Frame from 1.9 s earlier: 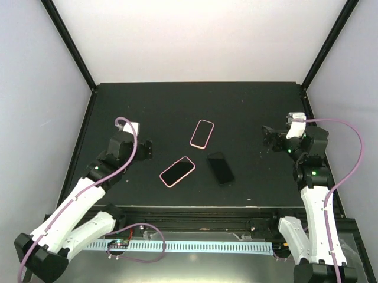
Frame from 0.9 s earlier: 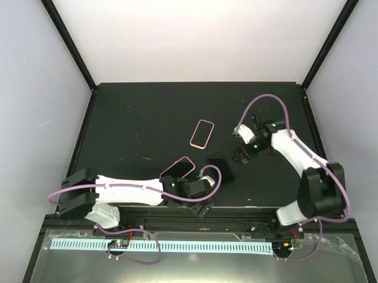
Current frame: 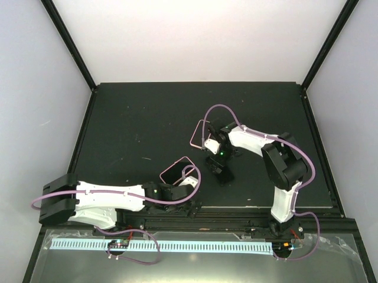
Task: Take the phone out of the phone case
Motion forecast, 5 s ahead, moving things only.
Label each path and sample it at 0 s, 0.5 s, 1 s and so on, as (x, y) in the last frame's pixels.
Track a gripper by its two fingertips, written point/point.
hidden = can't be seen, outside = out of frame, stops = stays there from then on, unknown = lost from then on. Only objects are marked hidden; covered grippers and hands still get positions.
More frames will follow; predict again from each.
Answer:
blue phone: (220, 168) (220, 168) (221, 166) (223, 163) (224, 163) (224, 160) (223, 157) (223, 153) (218, 151) (212, 148) (210, 147)
black phone case: (220, 168) (220, 168) (221, 166) (223, 163) (224, 163) (224, 160) (223, 157) (223, 153) (218, 151) (212, 148) (210, 147)
phone in pink case: (202, 134) (202, 134) (202, 134) (202, 134) (202, 134) (202, 134) (202, 134) (202, 134) (202, 134) (195, 132) (192, 131)
left gripper: (200, 206)/(193, 217) (200, 205)/(193, 216) (199, 202)/(193, 214) (199, 196)/(193, 210) (202, 194)/(196, 208) (200, 194)/(193, 207) (196, 194)/(189, 207) (193, 193)/(185, 207) (191, 189)/(183, 204) (185, 187)/(178, 201) (182, 186)/(174, 201)
right gripper: (208, 164)/(219, 173) (210, 172)/(222, 180) (213, 176)/(226, 184) (224, 174)/(236, 181) (226, 172)/(240, 176) (229, 164)/(242, 167) (232, 153)/(244, 158) (236, 145)/(247, 152) (227, 144)/(238, 151) (209, 139)/(220, 146) (197, 148)/(207, 156)

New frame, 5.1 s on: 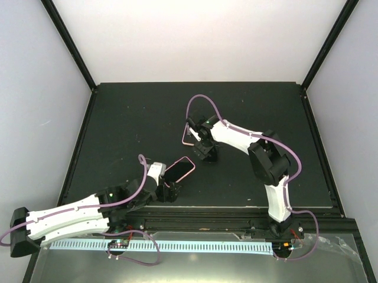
blue phone: (210, 147) (211, 147) (220, 145) (220, 145) (219, 147) (220, 155) (213, 150) (212, 151) (210, 150) (207, 151) (199, 156)
black phone case: (210, 147) (211, 147) (220, 145) (220, 145) (219, 147) (220, 155) (213, 150) (212, 151) (210, 150) (207, 151) (199, 156)
left gripper: (181, 186)/(174, 201) (181, 186)/(175, 201) (182, 186)/(177, 201) (184, 187)/(178, 202) (187, 182)/(182, 196) (191, 162)/(188, 172) (203, 144)/(200, 152) (208, 148)/(206, 154) (208, 147)/(207, 152) (205, 148)/(204, 152) (197, 154)/(196, 157)
right gripper: (194, 152)/(204, 160) (191, 150)/(202, 158) (206, 147)/(215, 156) (207, 145)/(218, 156) (209, 148)/(222, 158) (219, 160)/(229, 168) (212, 158)/(221, 166) (212, 159)/(220, 167) (210, 159)/(219, 167) (210, 159)/(216, 168) (210, 162)/(212, 171)

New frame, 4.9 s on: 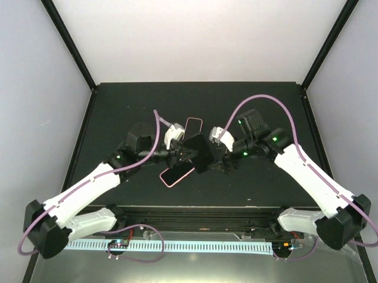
blue phone: (199, 153) (196, 173) (191, 173) (193, 177) (194, 180) (194, 181) (194, 180) (192, 178) (193, 174) (198, 167) (204, 151)
black phone case: (199, 153) (196, 173) (191, 173) (193, 177) (194, 180) (194, 181) (194, 180) (192, 178) (193, 174) (198, 167) (204, 151)
left gripper: (197, 152)/(197, 154) (193, 171)/(193, 173) (189, 172)/(188, 174) (189, 176)/(188, 178) (190, 178)/(189, 181) (191, 179)/(190, 181) (191, 178)/(190, 180) (189, 175)/(188, 178) (189, 171)/(188, 174) (195, 165)/(194, 168) (202, 146)/(201, 151)
right gripper: (210, 161)/(211, 169) (215, 169)/(217, 183) (209, 179)/(212, 191) (208, 184)/(209, 195) (208, 186)/(208, 195) (208, 189)/(209, 196) (208, 188)/(209, 195) (207, 180)/(209, 188) (207, 172)/(210, 183) (211, 167)/(213, 176) (216, 152)/(218, 159)

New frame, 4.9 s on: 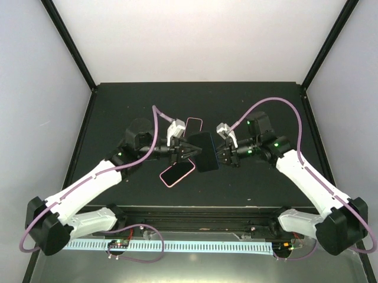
blue phone: (203, 152) (211, 146) (226, 150) (229, 153) (227, 151) (225, 147) (223, 145) (223, 147) (224, 146) (226, 142) (226, 139)
black phone case: (203, 152) (211, 146) (226, 150) (229, 153) (227, 151) (226, 147) (223, 145) (223, 147) (224, 146) (227, 142) (228, 139)
left gripper: (202, 149)/(201, 152) (201, 126)/(197, 140) (217, 157)/(221, 162) (224, 159)/(229, 162) (224, 158)/(230, 160) (222, 155)/(228, 157) (221, 153)/(227, 155) (220, 152)/(226, 154) (221, 152)/(227, 155) (222, 150)/(228, 153) (220, 146)/(225, 148)
right gripper: (216, 152)/(217, 159) (220, 152)/(221, 158) (230, 156)/(231, 161) (235, 157)/(235, 163) (234, 156)/(234, 161) (232, 153)/(233, 158) (230, 150)/(231, 156) (230, 151)/(231, 156) (231, 150)/(232, 156) (233, 148)/(234, 153) (232, 145)/(233, 150)

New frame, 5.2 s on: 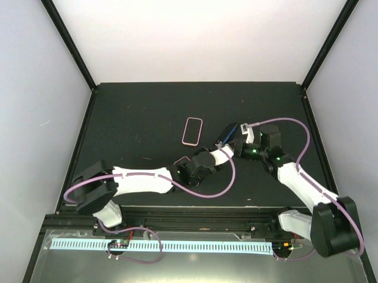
blue phone: (226, 137) (211, 134) (204, 148) (206, 152) (212, 146) (218, 140) stops
black phone case: (229, 138) (251, 127) (270, 118) (272, 128) (272, 132) stops
phone in pink case: (192, 131) (192, 131) (192, 131) (192, 131) (192, 131) (192, 131) (192, 131) (192, 131) (192, 131) (193, 132) (190, 141)
left gripper: (219, 143)/(223, 146) (203, 141)/(206, 143) (197, 155)/(200, 156) (200, 158)/(203, 160) (209, 153)/(212, 155) (216, 147)/(219, 151) (217, 143)/(224, 149) (200, 141)/(211, 145) (187, 138)/(202, 141) (186, 135)/(201, 139) (182, 142)/(197, 147)
right gripper: (231, 143)/(232, 148) (252, 134)/(253, 137) (273, 121)/(274, 124) (276, 126)/(277, 130) (274, 132)/(275, 138) (266, 137)/(269, 147) (261, 138)/(267, 151) (260, 139)/(266, 151) (259, 140)/(266, 152) stops

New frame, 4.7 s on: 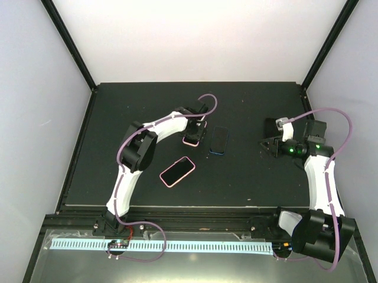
phone in pink case: (194, 133) (190, 148) (204, 166) (209, 163) (215, 148) (222, 133) (222, 135) (222, 138) (223, 146) (217, 160) (213, 169)
left gripper: (187, 134)/(201, 139) (182, 149)/(195, 154) (198, 169)/(201, 172) (199, 166)/(202, 172) (198, 148)/(196, 161) (198, 137)/(193, 152) (208, 145)/(209, 150) (212, 146)/(212, 149) (211, 149)/(211, 152) (205, 160)/(204, 163) (202, 168)/(201, 171)
right gripper: (259, 142)/(266, 154) (253, 143)/(260, 154) (228, 144)/(231, 149) (218, 156)/(221, 161) (226, 144)/(228, 148) (234, 132)/(235, 135) (235, 135)/(235, 138) (235, 139)/(235, 142) (236, 136)/(235, 142) (236, 147)/(234, 161) (230, 161)/(228, 174)

